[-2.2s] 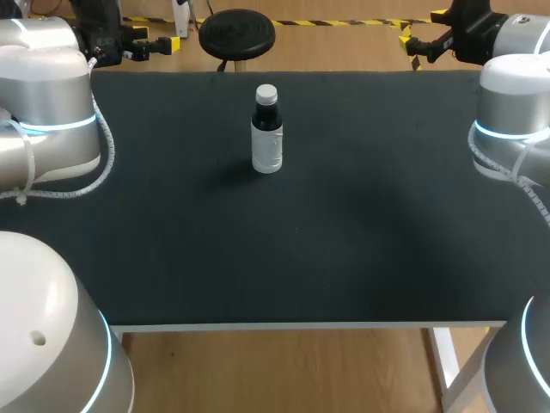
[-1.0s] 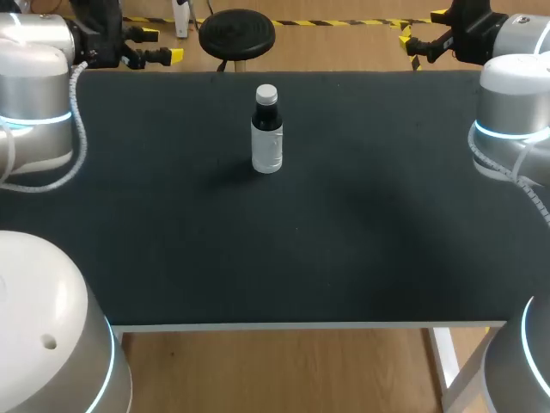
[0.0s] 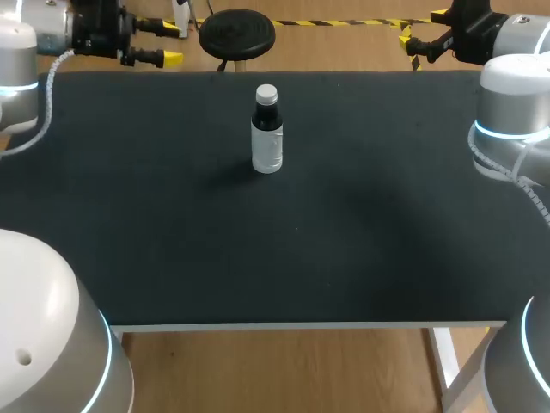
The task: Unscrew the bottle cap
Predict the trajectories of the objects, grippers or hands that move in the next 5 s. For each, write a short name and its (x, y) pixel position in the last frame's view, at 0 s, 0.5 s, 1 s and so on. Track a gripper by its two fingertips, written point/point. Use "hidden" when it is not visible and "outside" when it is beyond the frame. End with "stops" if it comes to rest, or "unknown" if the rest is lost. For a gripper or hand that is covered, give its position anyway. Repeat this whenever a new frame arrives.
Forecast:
robot's left gripper: (182, 32)/(183, 55) (225, 86)/(220, 111) (227, 97)/(226, 123) (242, 90)/(240, 116) (257, 87)/(254, 112) (263, 79)/(260, 102) (265, 85)/(260, 108) (269, 89)/(263, 113) (276, 87)/(271, 110) (278, 93)/(272, 116) (281, 89)/(275, 111)

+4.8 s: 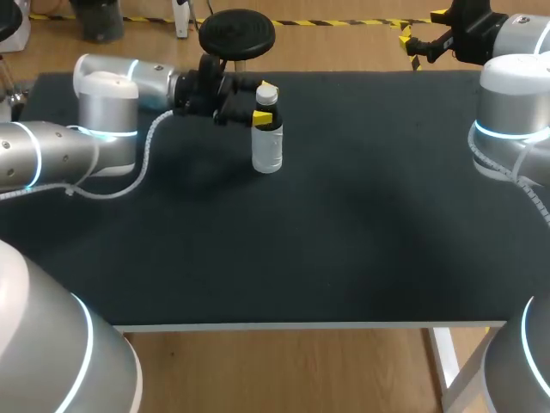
dark bottle with white label: (267, 138) (267, 138) (267, 136) (267, 133) (260, 139) (258, 144) (257, 144) (257, 144) (258, 146) stops
white bottle cap: (266, 95) (266, 95) (267, 91) (267, 87) (260, 96) (257, 100) (255, 101) (255, 101) (258, 104) stops
robot's left gripper: (279, 91)/(273, 114) (281, 88)/(276, 111) (279, 89)/(274, 112) (276, 96)/(274, 107) (268, 103)/(266, 115) (267, 107)/(264, 120) (274, 98)/(269, 126) (270, 100)/(268, 118) (269, 103)/(267, 116) (274, 109)/(271, 122) (274, 109)/(271, 122)

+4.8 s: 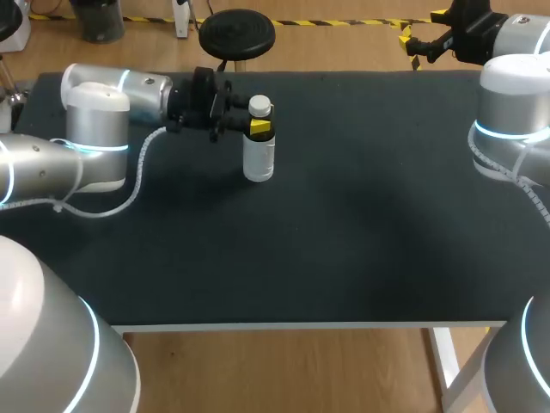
robot's right gripper: (399, 38)/(427, 17) (399, 38)/(427, 17) (399, 38)/(427, 17) (398, 38)/(426, 17) (387, 48)/(402, 21) (380, 63)/(383, 35) (375, 71)/(370, 43) (377, 72)/(368, 45) (351, 75)/(342, 49) (323, 81)/(317, 55) (298, 87)/(293, 61)

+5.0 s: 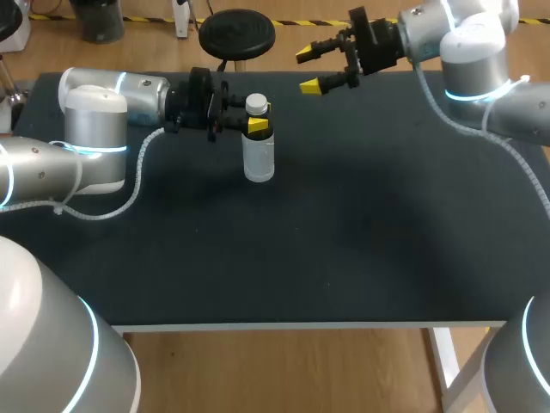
robot's right gripper: (298, 87)/(293, 61) (278, 95)/(275, 69) (264, 104)/(261, 79) (258, 108)/(253, 83) (254, 112)/(249, 85) (252, 108)/(249, 94) (254, 110)/(250, 98) (254, 109)/(244, 98) (256, 108)/(244, 98) (269, 106)/(240, 86) (271, 106)/(246, 83)

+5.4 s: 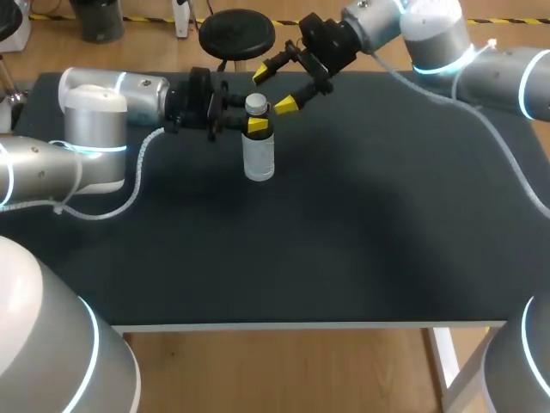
robot's right gripper: (273, 109)/(253, 84) (265, 110)/(254, 82) (260, 113)/(256, 84) (257, 117)/(258, 88) (254, 117)/(257, 90) (250, 118)/(253, 91) (251, 111)/(252, 99) (252, 112)/(251, 99) (255, 114)/(248, 101) (259, 113)/(247, 101) (261, 115)/(246, 104)

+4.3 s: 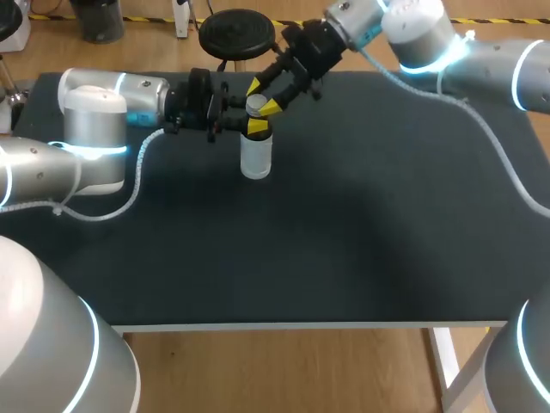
white bottle cap: (257, 105) (256, 105) (256, 106) (255, 106) (256, 106) (257, 106) (259, 105) (259, 105) (259, 104) (260, 97) (269, 75)
robot's right gripper: (257, 113)/(247, 100) (260, 115)/(246, 103) (262, 114)/(245, 104) (263, 115)/(245, 107) (266, 115)/(247, 110) (268, 113)/(249, 111) (273, 109)/(254, 109) (273, 108)/(255, 111) (276, 105)/(260, 113) (275, 94)/(261, 106) (285, 76)/(268, 84)

